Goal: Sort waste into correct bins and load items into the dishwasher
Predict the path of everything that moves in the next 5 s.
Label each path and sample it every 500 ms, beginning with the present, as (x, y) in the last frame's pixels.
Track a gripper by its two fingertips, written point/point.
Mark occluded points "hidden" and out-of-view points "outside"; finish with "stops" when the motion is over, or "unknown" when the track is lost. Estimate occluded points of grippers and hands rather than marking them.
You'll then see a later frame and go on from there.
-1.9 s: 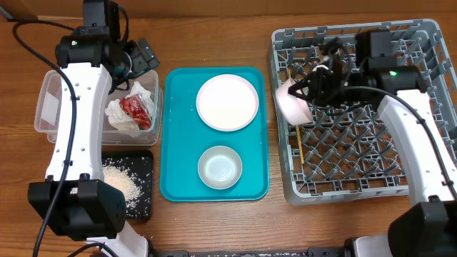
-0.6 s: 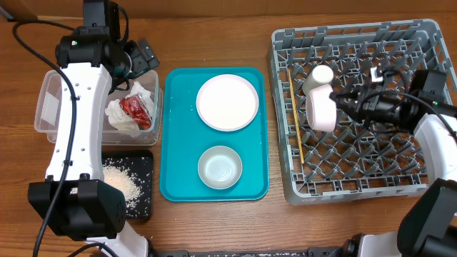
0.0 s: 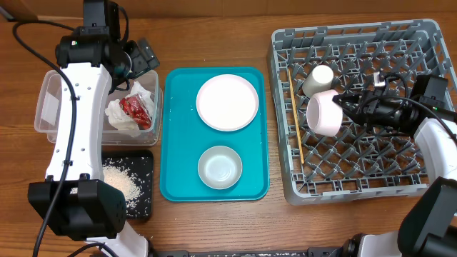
pink bowl: (325, 113) (325, 118) (332, 119) stops
robot's right gripper: (333, 99)/(333, 101) (335, 93)/(342, 104) (353, 91)/(368, 106) (342, 67)/(354, 79) (262, 96)/(282, 97) (227, 131)/(251, 122) (231, 148)/(249, 140) (238, 155)/(249, 150) (229, 149)/(243, 143) (200, 165)/(226, 153) (203, 175)/(209, 172)

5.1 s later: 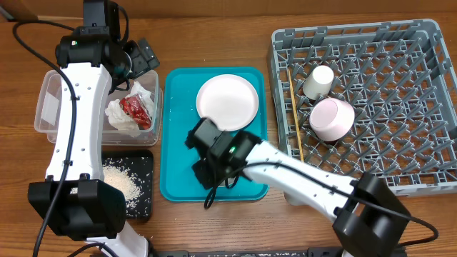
pale grey bowl: (220, 165) (220, 165) (220, 165) (220, 165) (220, 165) (220, 166) (221, 167) (222, 168) (225, 171) (227, 172) (229, 173)
robot's right gripper: (202, 178)/(208, 174) (206, 179)/(212, 175) (208, 180)/(213, 176) (197, 172)/(203, 168) (205, 183)/(212, 178) (208, 183)/(212, 180) (208, 185)/(213, 182) (211, 185)/(213, 184) stops

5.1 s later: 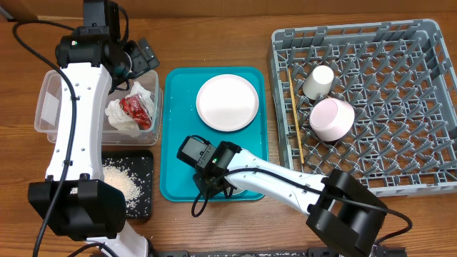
pale grey bowl: (230, 173) (233, 168) (238, 149) (268, 146) (311, 126) (334, 137) (328, 152) (326, 156) (330, 159) (337, 165) (345, 174)
robot's right gripper: (213, 186)/(214, 185) (214, 185)/(214, 185) (219, 157)/(219, 157) (258, 148)/(258, 148) (316, 122)/(316, 122) (344, 130)/(344, 130) (334, 144)/(334, 144) (332, 148)/(332, 148) (342, 146)/(342, 147) (358, 144)/(359, 148) (385, 129)/(384, 139)

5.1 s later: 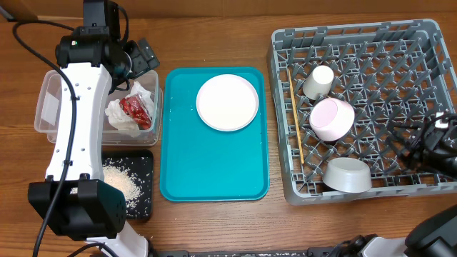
pale pink plate: (227, 102) (227, 102) (227, 102) (227, 102) (227, 102) (227, 102) (227, 102) (227, 108) (218, 133) (212, 147) (211, 149)
robot's right gripper: (387, 126)/(386, 137) (340, 120)/(350, 129) (254, 123)/(272, 119) (215, 116)/(240, 105) (214, 127)/(234, 118) (222, 127)/(225, 126) (223, 127)/(223, 127) (222, 131)/(222, 131) (208, 160)/(208, 159) (191, 168)/(194, 166) (218, 135)/(232, 129)

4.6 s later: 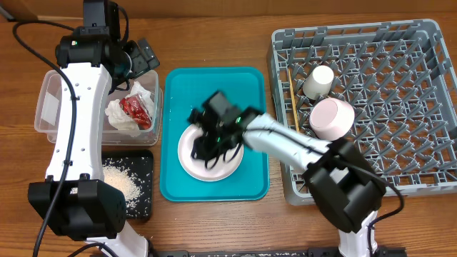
pale pink plate: (211, 149) (211, 149) (211, 149) (211, 149) (211, 149) (209, 148) (234, 120) (278, 80) (305, 75) (303, 97) (302, 102)
robot's right gripper: (195, 154)/(199, 152) (222, 135)/(237, 129) (224, 143)/(252, 130) (230, 134)/(237, 131) (236, 137)/(241, 135) (240, 140)/(240, 140) (253, 116)/(253, 116) (313, 64)/(314, 63) (341, 68)/(341, 68) (334, 83)/(334, 83) (318, 92)/(339, 84)

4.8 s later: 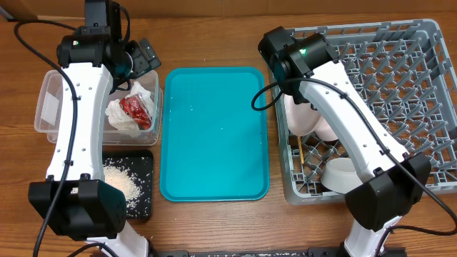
robot's right gripper: (326, 89)/(334, 86) (300, 74)/(333, 66) (254, 66)/(291, 61) (252, 67)/(289, 63) (251, 68)/(288, 63) (269, 48)/(314, 44) (398, 115)/(455, 103) (421, 181)/outside (371, 134)/(415, 130) (349, 135)/(385, 131) (336, 139)/(369, 138)

